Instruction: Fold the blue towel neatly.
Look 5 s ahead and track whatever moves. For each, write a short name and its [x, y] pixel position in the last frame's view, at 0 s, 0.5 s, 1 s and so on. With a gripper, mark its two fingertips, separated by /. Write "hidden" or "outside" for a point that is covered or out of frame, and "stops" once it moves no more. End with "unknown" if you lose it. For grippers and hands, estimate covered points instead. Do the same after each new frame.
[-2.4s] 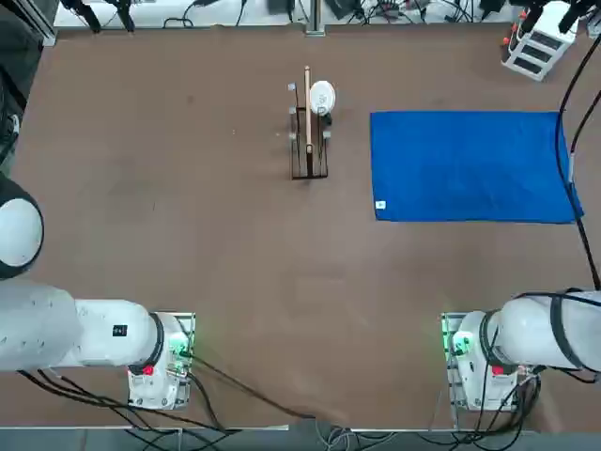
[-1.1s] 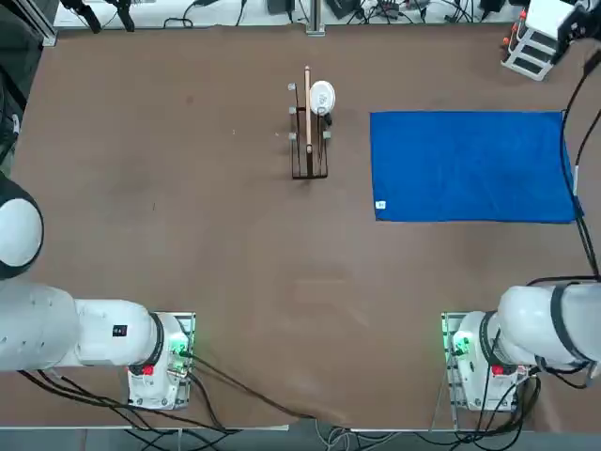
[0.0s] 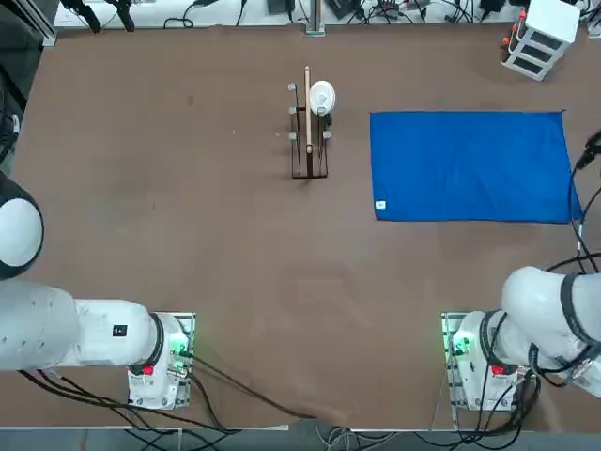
blue towel: [472, 167] [472, 167] [472, 167] [472, 167] [472, 167] [472, 167] [472, 167] [470, 167] [464, 166] [451, 166] [441, 166]
right gripper: [578, 168]/[599, 184] [575, 187]/[598, 206] [570, 196]/[593, 218] [568, 200]/[589, 222] [567, 203]/[588, 224] [571, 206]/[584, 220] [574, 210]/[580, 216] [570, 198]/[573, 201] [553, 173]/[556, 175] [516, 153]/[519, 155] [477, 147]/[480, 149]

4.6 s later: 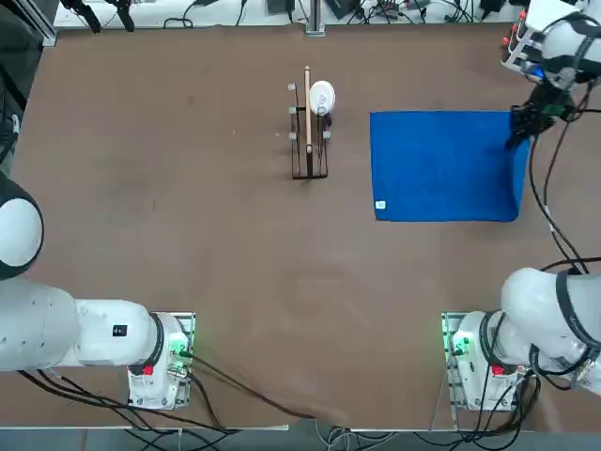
blue towel: [448, 166] [439, 166] [432, 166] [427, 166] [424, 166] [423, 166] stops
right gripper: [507, 148]/[510, 149] [467, 147]/[470, 148] [437, 150]/[439, 152] [417, 163]/[420, 164] [401, 177]/[404, 178] [390, 187]/[393, 188] [378, 198]/[381, 199] [372, 204]/[375, 205] [371, 207]/[374, 208] [367, 203]/[375, 201] [360, 191]/[376, 183]

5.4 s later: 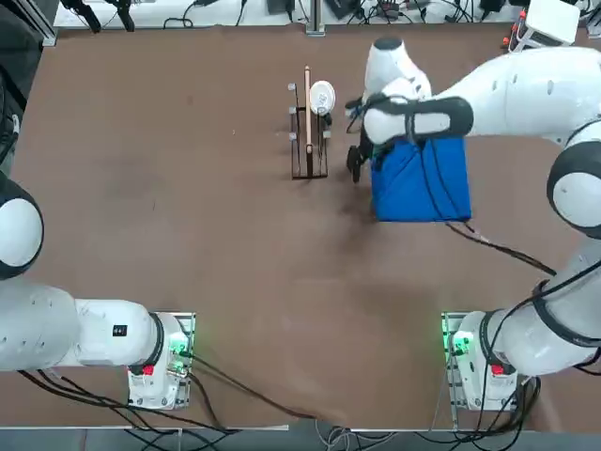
right gripper: [355, 182]/[377, 170] [379, 140]/[401, 133] [399, 125]/[418, 116] [406, 131]/[422, 119] [407, 134]/[421, 124] [408, 138]/[421, 128] [410, 142]/[419, 135] [411, 146]/[417, 142] [412, 148]/[415, 146] [412, 141]/[415, 140] [407, 134]/[410, 133]

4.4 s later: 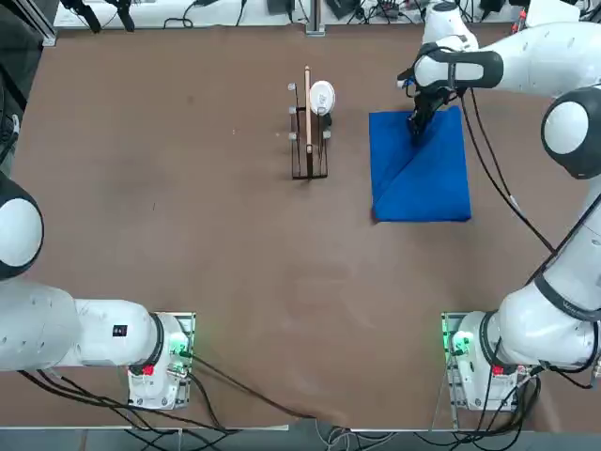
right gripper: [413, 144]/[416, 143] [409, 134]/[412, 133] [401, 133]/[404, 133] [395, 130]/[398, 130] [388, 124]/[391, 124] [380, 119]/[383, 119] [376, 116]/[378, 116] [372, 113]/[375, 113] [370, 113]/[372, 113] [367, 113]/[370, 113] [364, 111]/[370, 111]

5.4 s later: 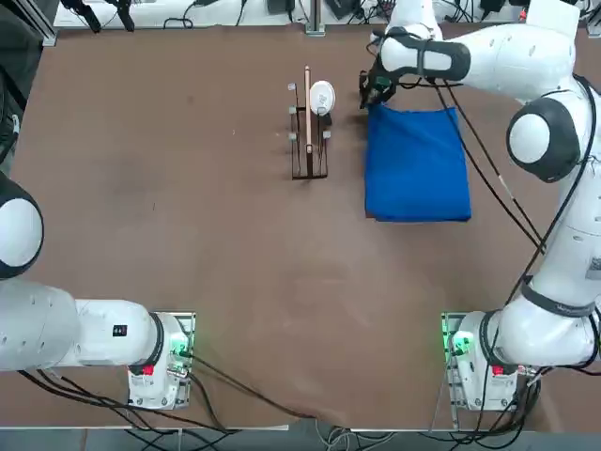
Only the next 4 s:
right gripper: [362, 109]/[370, 110] [366, 95]/[381, 99] [371, 82]/[391, 87] [393, 63]/[418, 67] [433, 39]/[460, 37] [451, 25]/[479, 24] [474, 18]/[507, 15] [493, 23]/[528, 20] [506, 26]/[541, 25]

